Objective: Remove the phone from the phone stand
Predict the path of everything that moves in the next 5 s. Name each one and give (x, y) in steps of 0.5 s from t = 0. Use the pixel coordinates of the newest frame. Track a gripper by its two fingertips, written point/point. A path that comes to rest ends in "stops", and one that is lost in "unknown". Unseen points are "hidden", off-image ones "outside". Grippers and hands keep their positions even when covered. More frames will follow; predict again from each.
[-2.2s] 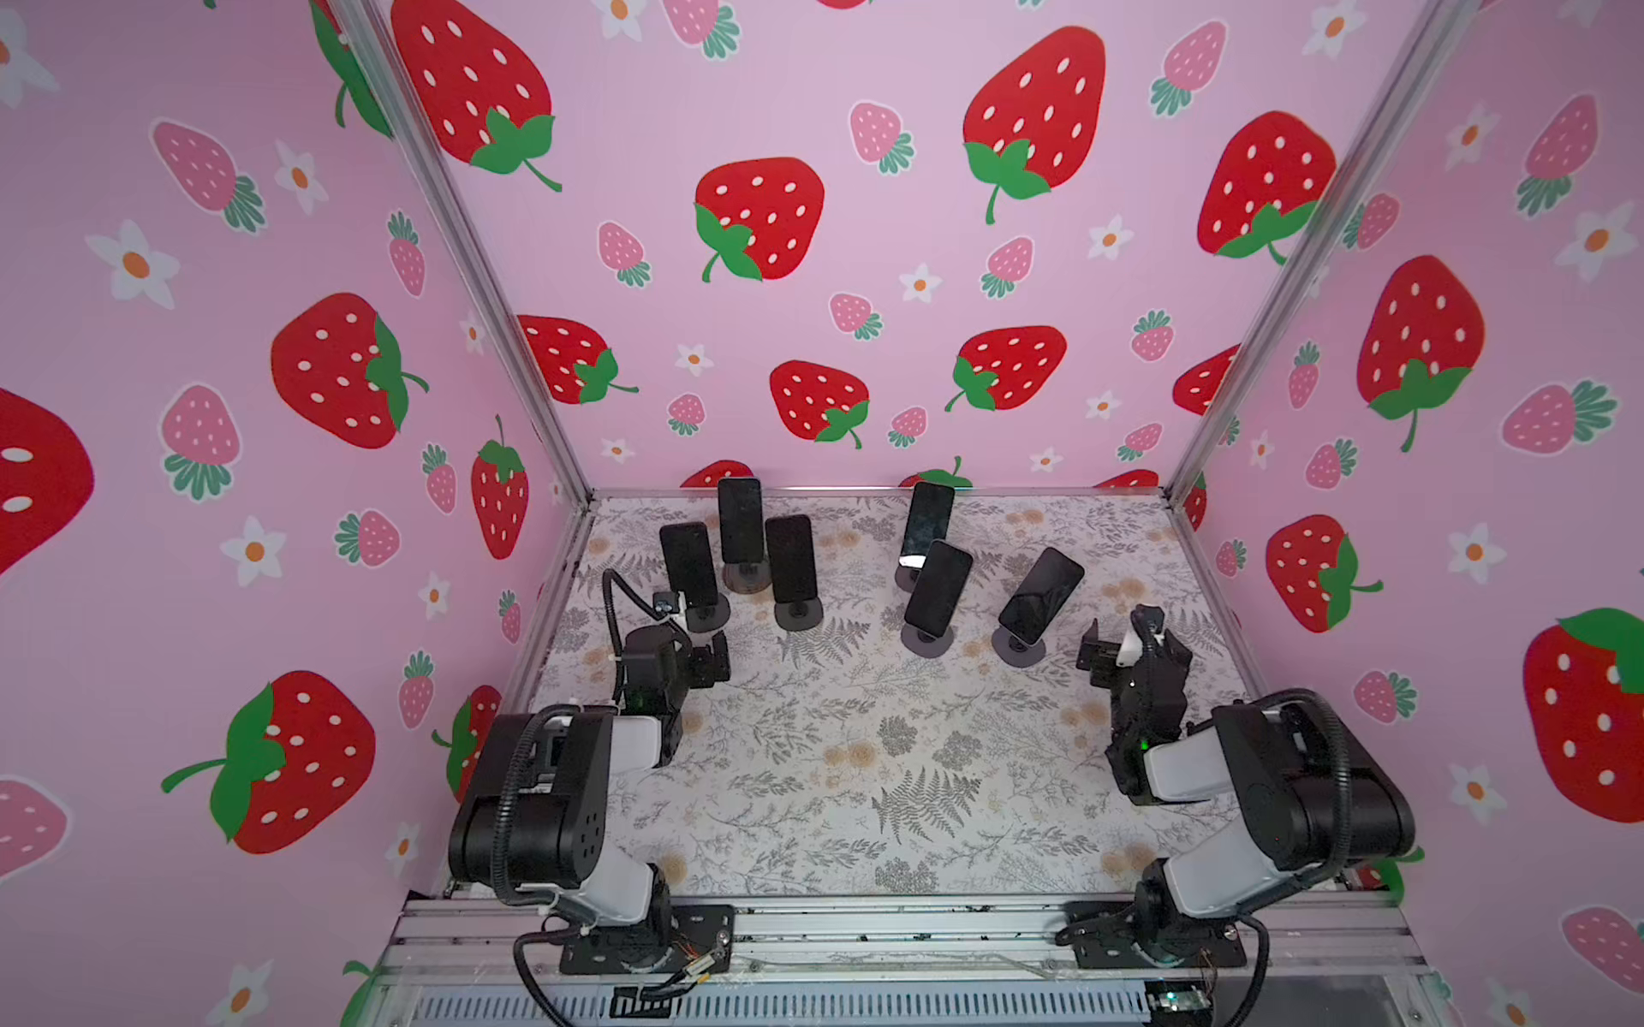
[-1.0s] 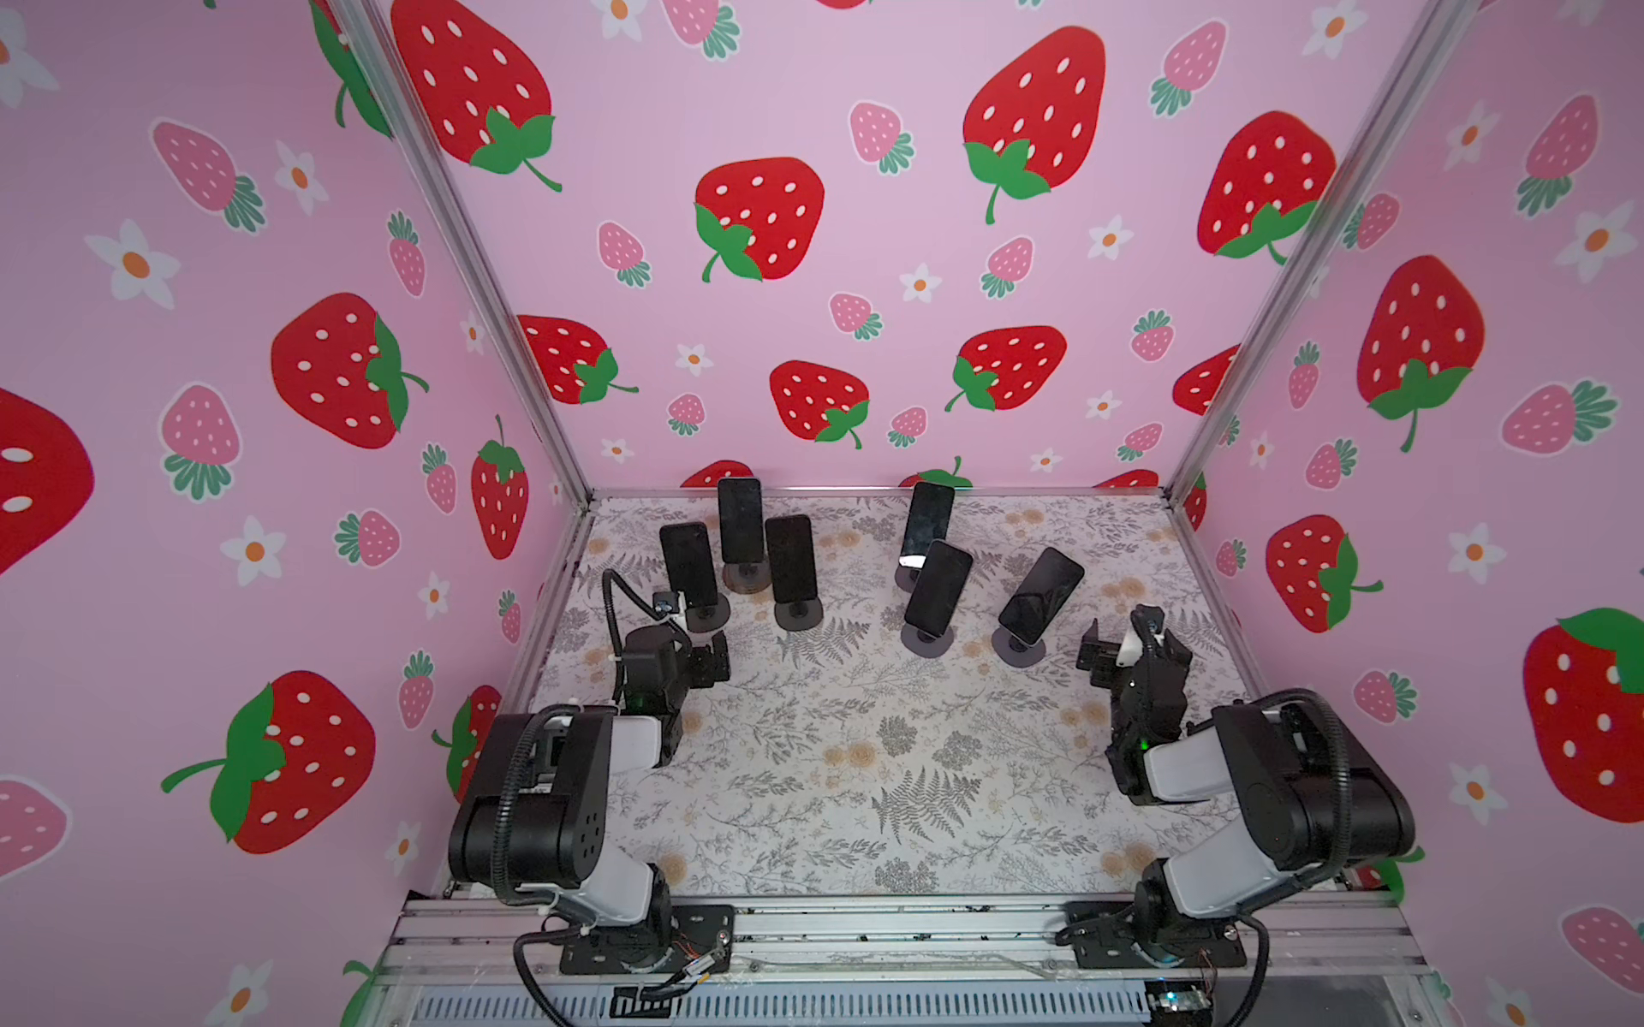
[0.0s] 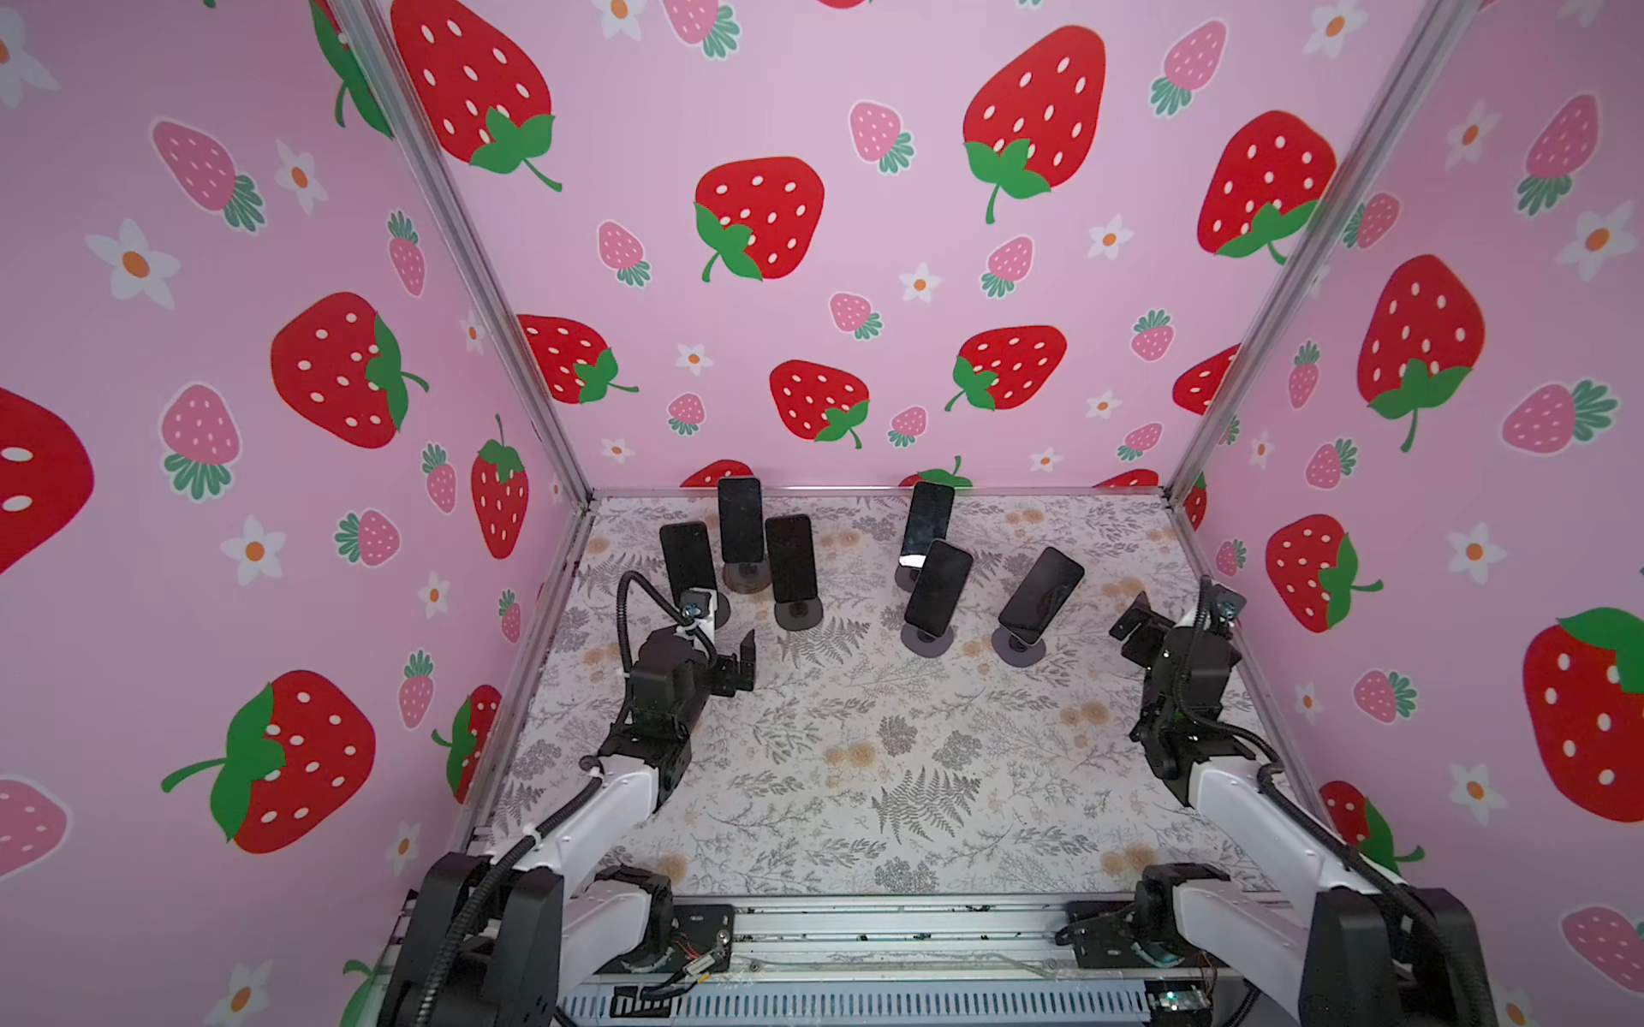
left gripper: (681, 624)/(753, 632) (730, 623)/(804, 635) (767, 614)/(844, 629) (777, 600)/(851, 612) (845, 571)/(912, 592) (885, 564)/(949, 583) (909, 560)/(976, 574) stops
right gripper: (1140, 593)/(1210, 611) (1099, 626)/(1169, 639) (1056, 660)/(1125, 667) (1045, 673)/(1114, 675) stops

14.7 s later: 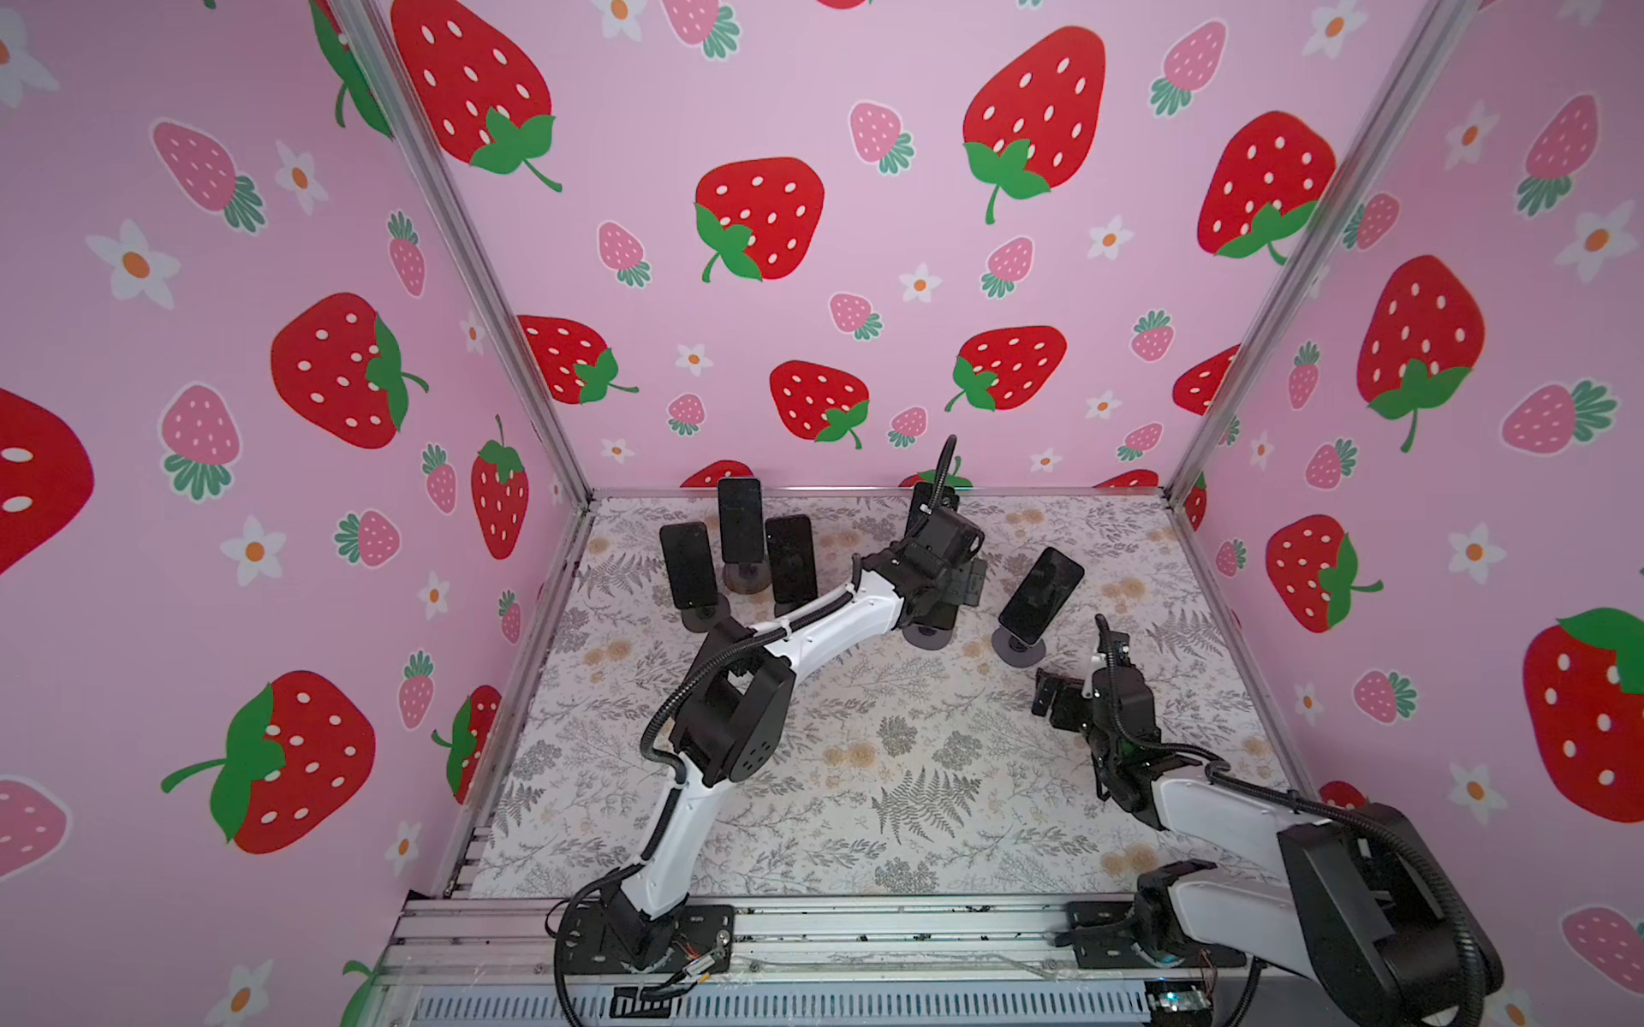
black smartphone: (938, 583) (938, 583) (938, 583) (938, 581) (933, 570) (895, 614) (825, 705) (785, 771) (782, 780) (789, 763) (789, 763)
left gripper: (909, 567)/(979, 578) (911, 567)/(977, 576) (914, 572)/(972, 581) (917, 570)/(969, 581) (913, 562)/(964, 572) (873, 606)/(924, 616) (800, 695)/(855, 704) (759, 759)/(816, 766) (757, 768)/(813, 773) (763, 755)/(819, 760) (763, 755)/(819, 760)

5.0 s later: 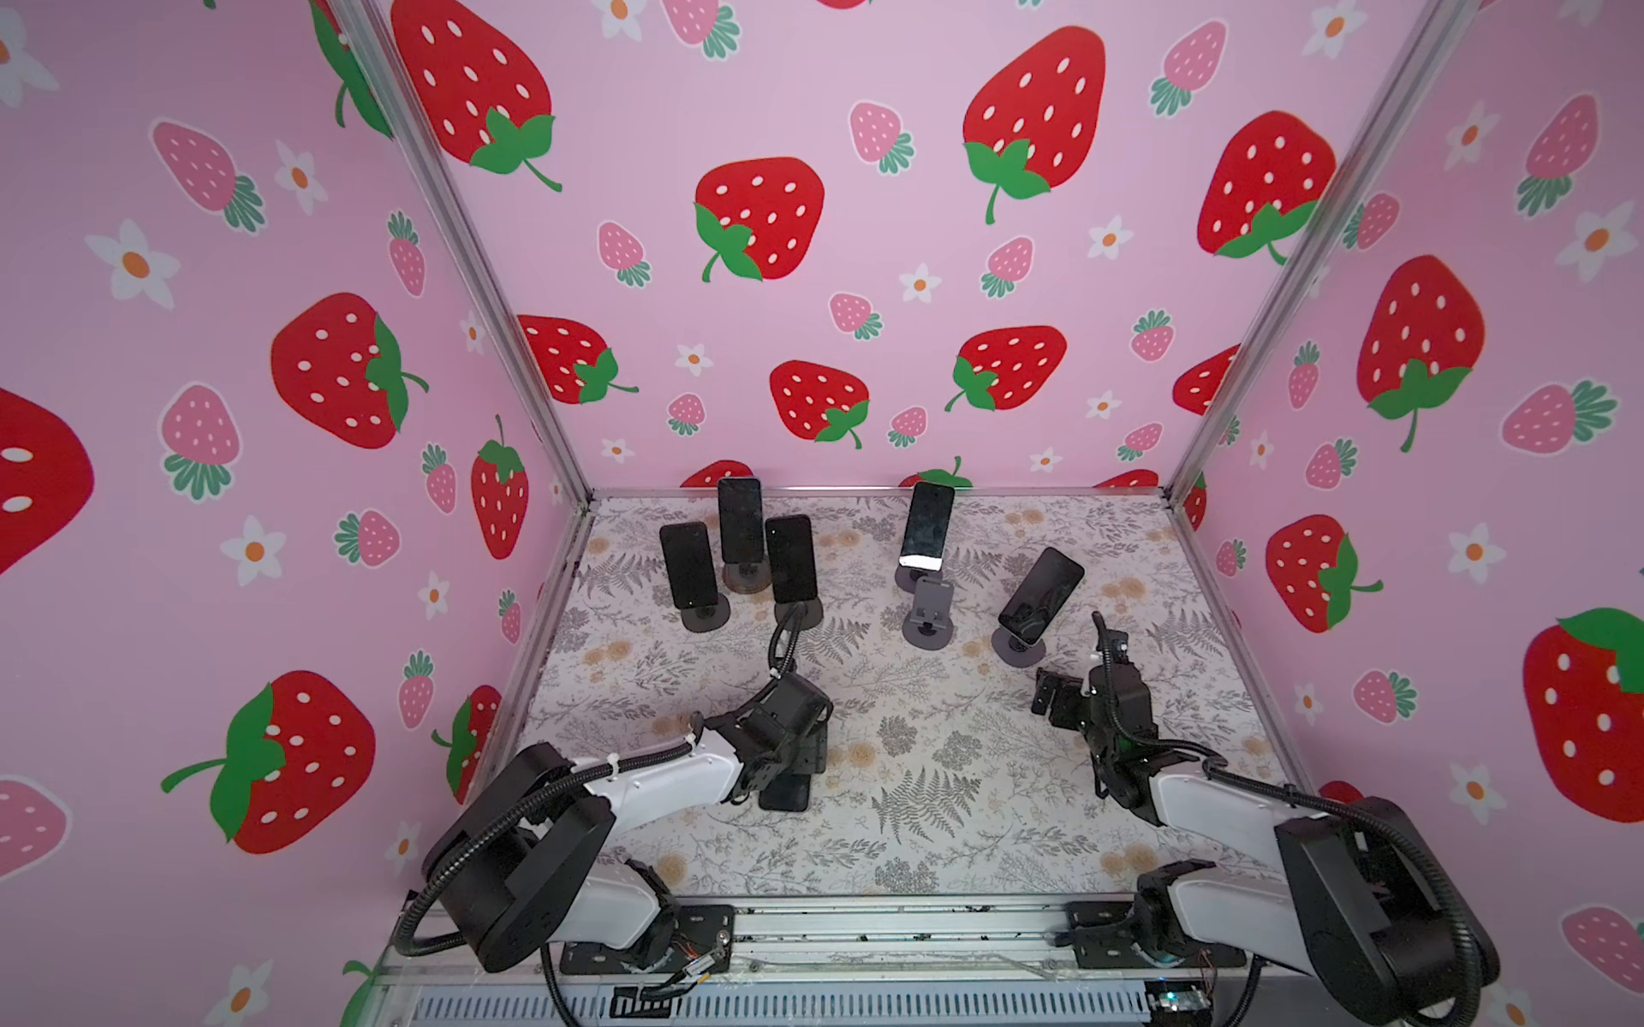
left gripper: (763, 755)/(819, 760) (763, 747)/(822, 752) (759, 745)/(828, 752) (758, 745)/(830, 752) (754, 738)/(826, 746) (744, 716)/(814, 723) (734, 691)/(801, 696) stops
right gripper: (1038, 670)/(1105, 673) (1038, 670)/(1105, 673) (1038, 670)/(1105, 673) (1038, 670)/(1105, 673) (1042, 666)/(1109, 669) (1048, 631)/(1114, 642) (1054, 589)/(1119, 610) (1025, 570)/(1089, 607) (1011, 567)/(1079, 606) stops

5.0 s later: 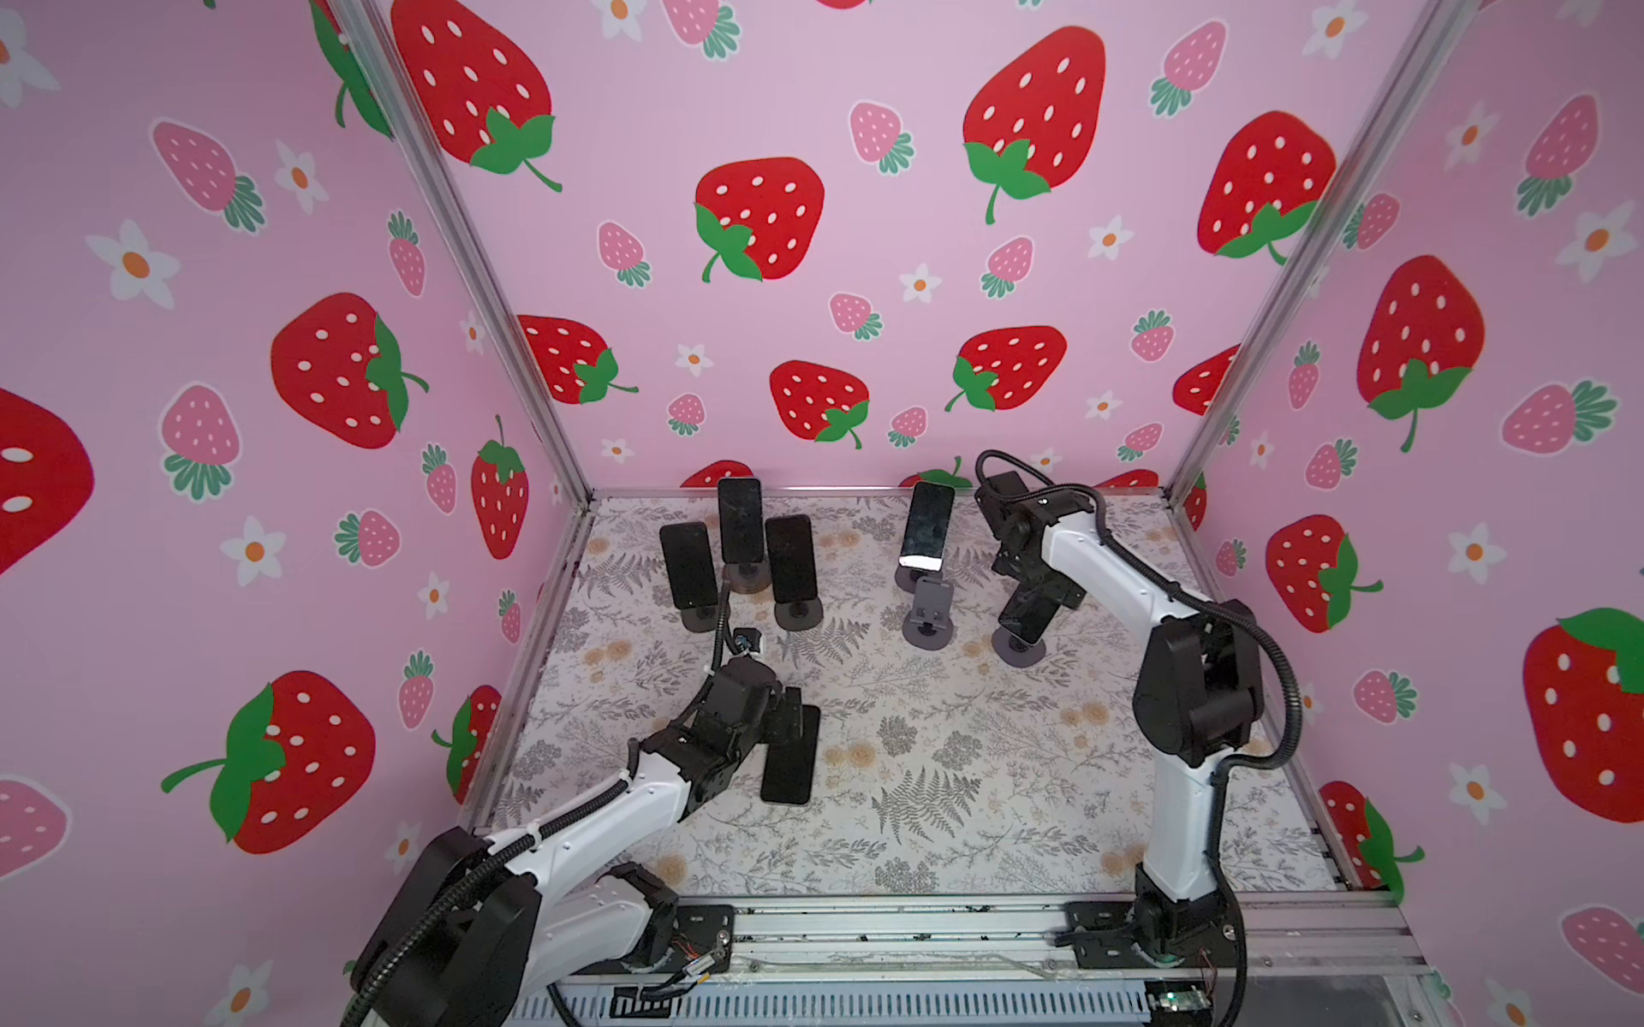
black smartphone: (1040, 593) (1040, 593) (1040, 593) (1040, 593) (1040, 593) (1040, 589) (1004, 629) (945, 718) (890, 773) (863, 781) (866, 775)
right gripper: (999, 567)/(1069, 603) (1004, 570)/(1074, 606) (1007, 572)/(1076, 608) (1015, 575)/(1069, 603) (1017, 575)/(1069, 603) (1017, 571)/(1071, 592) (978, 613)/(1033, 622) (917, 701)/(973, 704) (862, 753)/(919, 756) (835, 760)/(891, 763) (835, 760)/(894, 763)

